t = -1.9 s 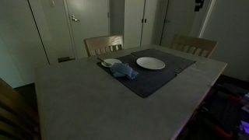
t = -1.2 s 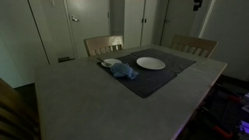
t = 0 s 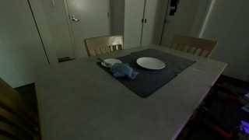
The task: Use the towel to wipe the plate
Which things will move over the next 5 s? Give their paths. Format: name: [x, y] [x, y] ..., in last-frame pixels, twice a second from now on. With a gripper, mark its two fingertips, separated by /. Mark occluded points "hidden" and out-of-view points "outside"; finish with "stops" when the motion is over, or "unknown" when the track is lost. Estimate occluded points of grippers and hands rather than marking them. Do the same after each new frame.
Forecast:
gripper: [173, 12]/[172, 15] [157, 18]/[154, 20] [146, 25]/[141, 27] [137, 32]/[132, 35] [134, 38]/[129, 41] [133, 40]/[127, 44] [128, 49]/[120, 52] [129, 60]/[120, 64] [129, 65]/[120, 69] [130, 67]/[120, 72] [129, 69]/[120, 73]

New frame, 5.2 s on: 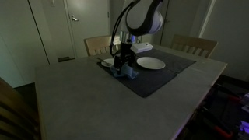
blue towel: [124, 72] [123, 72] [122, 68] [122, 63] [126, 56] [132, 50] [139, 48] [140, 50] [149, 55] [150, 58] [151, 60]
gripper: [129, 70]/[119, 74] [126, 72]/[121, 74] [123, 72]/[122, 72] [122, 65]/[121, 66] [127, 56]/[126, 56] [134, 49]/[133, 50] [140, 48]/[139, 49] [141, 50]/[140, 50] [151, 56]/[149, 56] [153, 61]/[152, 62] [154, 62]/[152, 62]

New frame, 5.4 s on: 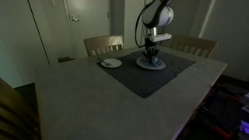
blue towel: [151, 61] [146, 61] [146, 60] [146, 58] [150, 60] [154, 62] [148, 62] [148, 60] [150, 58] [152, 60] [147, 60]
gripper: [153, 63]/[151, 64] [147, 63]/[146, 64] [144, 61]/[143, 61] [147, 59]/[146, 59] [152, 61]/[151, 61] [156, 64]/[155, 65] [151, 64]/[149, 65] [143, 60]/[142, 60] [148, 58]/[147, 59] [154, 61]/[152, 62] [147, 63]/[146, 63]

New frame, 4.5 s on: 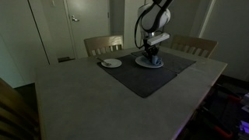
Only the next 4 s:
blue towel: [152, 60] [146, 60] [141, 56] [131, 57] [124, 65] [120, 69] stops
gripper: [153, 61]/[152, 62] [147, 63]/[146, 63] [143, 57]/[142, 57] [134, 58]/[133, 58] [125, 66]/[124, 67] [121, 71]/[120, 72] [121, 71]/[120, 72] [124, 69]/[118, 71] [127, 61]/[117, 64]

